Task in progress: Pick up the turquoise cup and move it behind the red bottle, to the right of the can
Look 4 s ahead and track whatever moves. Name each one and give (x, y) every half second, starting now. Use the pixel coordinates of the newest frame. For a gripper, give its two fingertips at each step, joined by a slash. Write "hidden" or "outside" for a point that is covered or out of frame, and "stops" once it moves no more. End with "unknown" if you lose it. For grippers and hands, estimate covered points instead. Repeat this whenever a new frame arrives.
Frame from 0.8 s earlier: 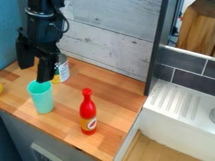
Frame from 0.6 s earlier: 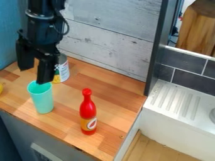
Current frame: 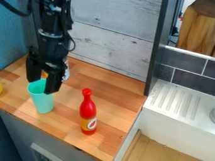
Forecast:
turquoise cup: (41, 96) (41, 96) (43, 96) (46, 94) (52, 81) (65, 67) (76, 66) (84, 71) (89, 73)
black robot gripper: (34, 80)/(51, 92) (38, 87)/(55, 99) (44, 93)/(56, 103) (50, 94)/(55, 100) (56, 82)/(59, 85) (68, 66)/(71, 69) (79, 66)/(82, 69) (87, 72)/(90, 75) (92, 76)/(95, 78)

